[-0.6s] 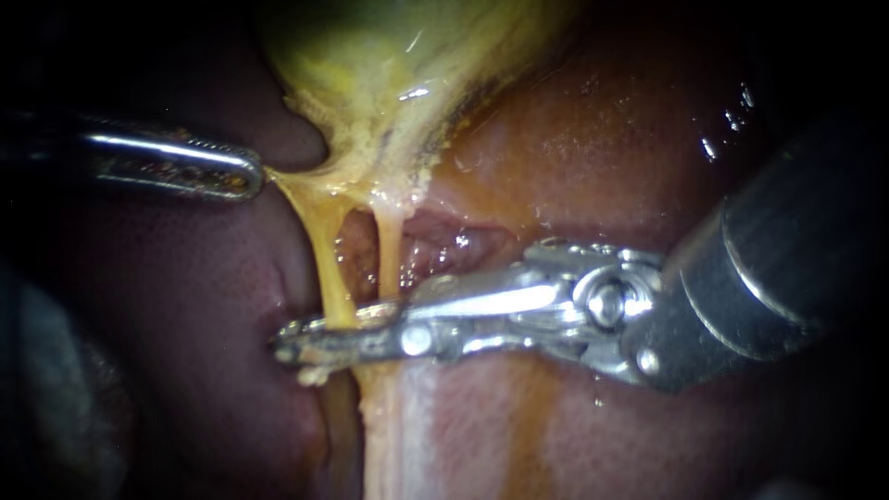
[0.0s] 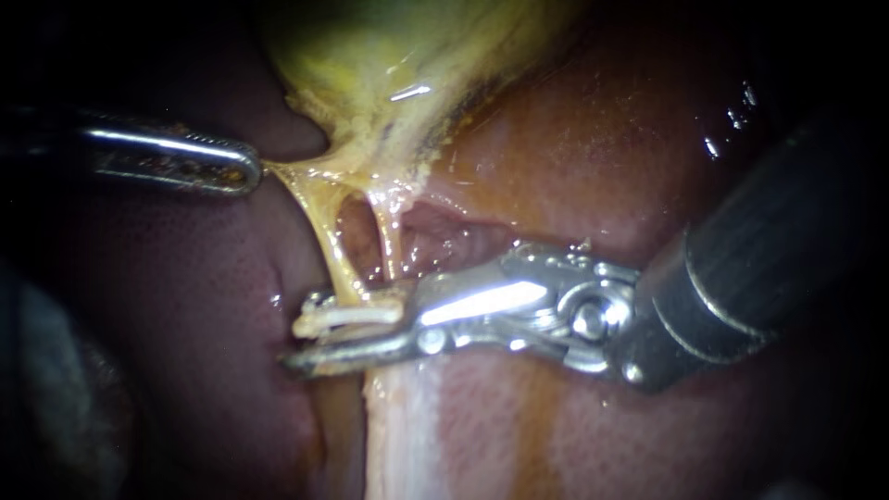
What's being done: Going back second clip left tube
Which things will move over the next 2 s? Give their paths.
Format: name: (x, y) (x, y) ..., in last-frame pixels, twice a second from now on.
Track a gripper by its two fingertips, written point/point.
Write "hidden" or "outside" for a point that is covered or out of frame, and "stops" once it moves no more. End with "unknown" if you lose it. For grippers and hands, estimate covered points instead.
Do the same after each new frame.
white surgical clip: (350, 314) (353, 308) (353, 308) (357, 314) (381, 340)
white surgical clip: (354, 347) (360, 332) (361, 331) (367, 336) (389, 364)
yellow cystic duct tube: (343, 271) (346, 269) (346, 269) (350, 274) (390, 304)
left gripper: (261, 165)/(258, 176) (264, 167)/(261, 178) (261, 165)/(258, 176) (272, 172)/(269, 183) (333, 218)/(329, 229)
right gripper: (296, 326)/(282, 361) (364, 257)/(335, 335) (496, 233)/(490, 331) (560, 244)/(560, 343) (569, 249)/(572, 349)

